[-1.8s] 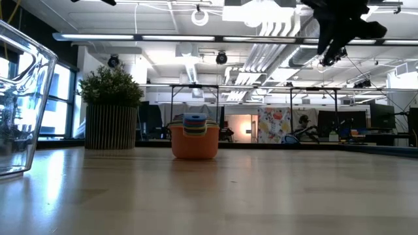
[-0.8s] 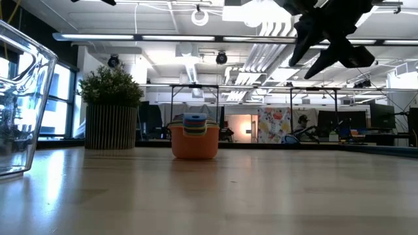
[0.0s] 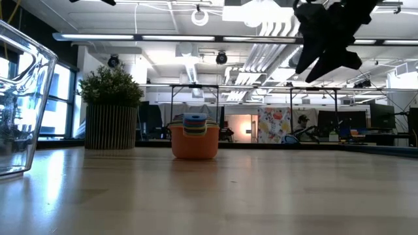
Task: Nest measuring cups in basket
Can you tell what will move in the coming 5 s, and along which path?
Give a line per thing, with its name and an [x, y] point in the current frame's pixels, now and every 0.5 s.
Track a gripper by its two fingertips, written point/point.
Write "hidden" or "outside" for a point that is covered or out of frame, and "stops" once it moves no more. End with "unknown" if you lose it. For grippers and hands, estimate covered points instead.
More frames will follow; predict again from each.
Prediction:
robot's left gripper: [116, 5]/outside [116, 5]/outside [117, 6]/[120, 0] [117, 8]/[122, 2] [127, 16]/[133, 10] [151, 8]/[156, 2] [167, 2]/outside [193, 4]/outside [201, 33]/[210, 25] [194, 64]/[204, 57] [187, 81]/[209, 69]
robot's right gripper: [297, 74]/[305, 82] [308, 68]/[311, 80] [316, 47]/[313, 61] [331, 40]/[322, 56] [331, 53]/[323, 66] [332, 61]/[324, 74] stops

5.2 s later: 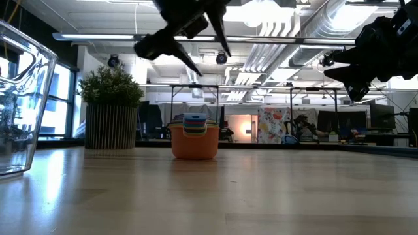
robot's left gripper: [203, 76]/[228, 60] [240, 97]/[265, 76] [226, 118]/[253, 100] [214, 123]/[241, 109] [203, 127]/[230, 114] [187, 103]/[215, 89] [160, 102]/[187, 94] [165, 116]/[197, 108] [165, 130]/[198, 123] [162, 145]/[195, 142] [165, 149]/[193, 147]

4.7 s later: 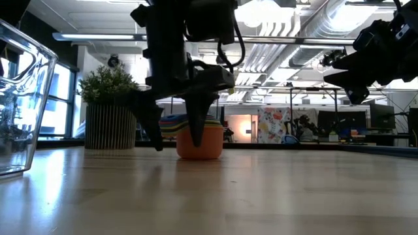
robot's left gripper: [162, 150]/[194, 147] [168, 149]/[190, 147] [172, 148]/[186, 147] [172, 148]/[185, 147] [171, 142]/[183, 140] [169, 141]/[182, 140] [166, 144]/[179, 143] [167, 144]/[179, 143] [167, 144]/[178, 143] [168, 140]/[178, 139] [170, 139]/[180, 138]

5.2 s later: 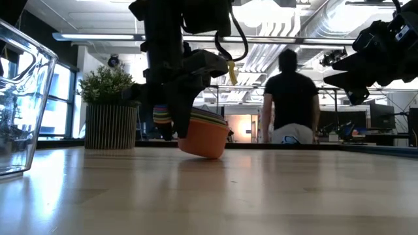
stack of colorful nested measuring cups: [197, 131] [197, 134] [201, 135] [201, 135] [201, 134] [202, 131] [201, 129] [205, 119] hidden hidden hidden
robot's left gripper: [171, 139]/[181, 138] [168, 139]/[182, 138] [173, 139]/[190, 136] [176, 139]/[197, 136] [181, 142]/[195, 140] [184, 141]/[193, 140] [194, 140]/[196, 139] [199, 127]/[202, 126] [190, 51]/[192, 48] outside outside

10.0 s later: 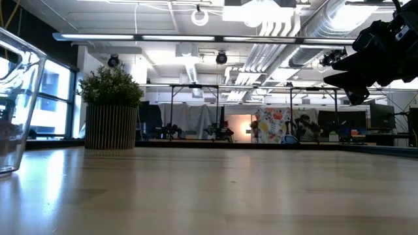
robot's left gripper: outside outside outside outside outside outside outside outside outside outside [101, 23]/[81, 6]

